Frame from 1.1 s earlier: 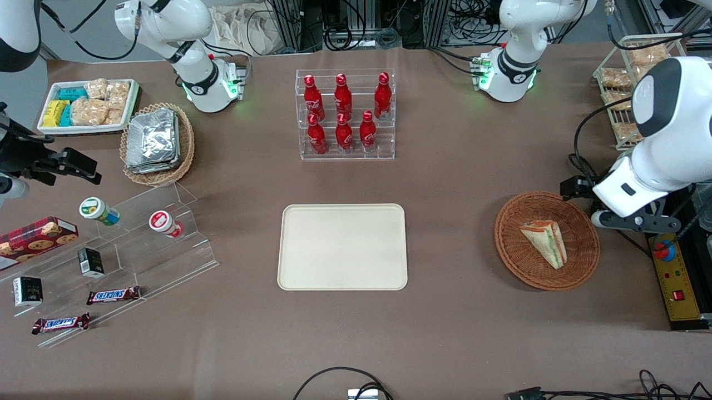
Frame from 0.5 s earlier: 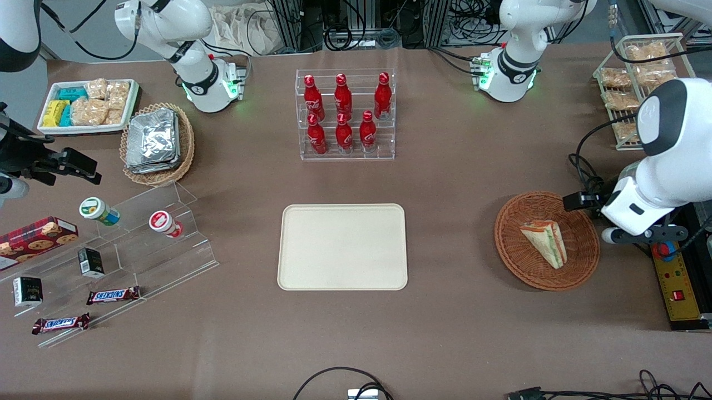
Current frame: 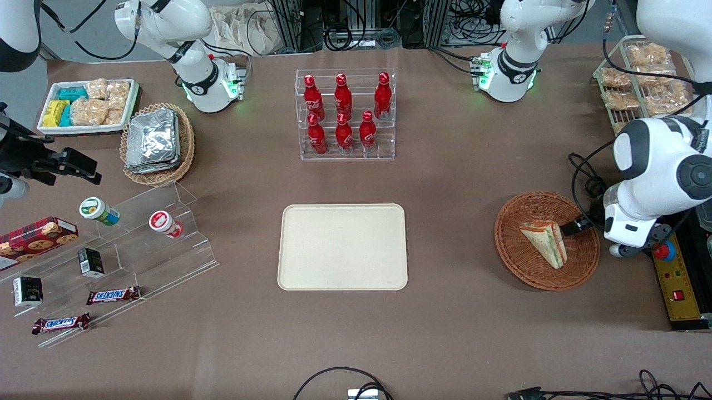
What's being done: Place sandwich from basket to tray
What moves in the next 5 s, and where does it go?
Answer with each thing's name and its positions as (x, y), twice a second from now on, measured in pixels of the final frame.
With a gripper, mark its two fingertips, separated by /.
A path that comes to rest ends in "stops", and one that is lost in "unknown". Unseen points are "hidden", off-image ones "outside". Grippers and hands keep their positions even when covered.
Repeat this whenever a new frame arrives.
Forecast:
triangular sandwich: (546, 242) (546, 242) (546, 242) (546, 242) (547, 243) (548, 244) (542, 235) (473, 230) (431, 234) (408, 241) (385, 249)
gripper: (565, 230)/(593, 215) (553, 233)/(576, 215) (543, 233)/(563, 214) (547, 239)/(566, 218) (540, 242)/(559, 222) (544, 240)/(554, 231) (543, 228)/(550, 226) (471, 211)/(478, 211) (403, 221)/(409, 221) (385, 231)/(390, 230) (372, 241)/(384, 241)

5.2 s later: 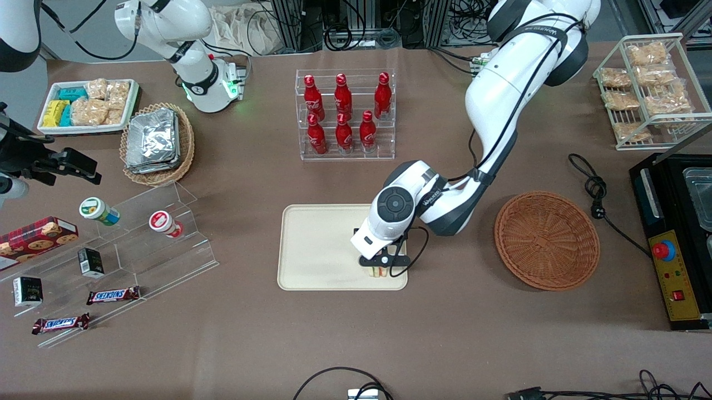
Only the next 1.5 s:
gripper: (368, 242)/(387, 242) (375, 232)/(407, 231) (408, 218)/(443, 219) (497, 212)/(536, 215)

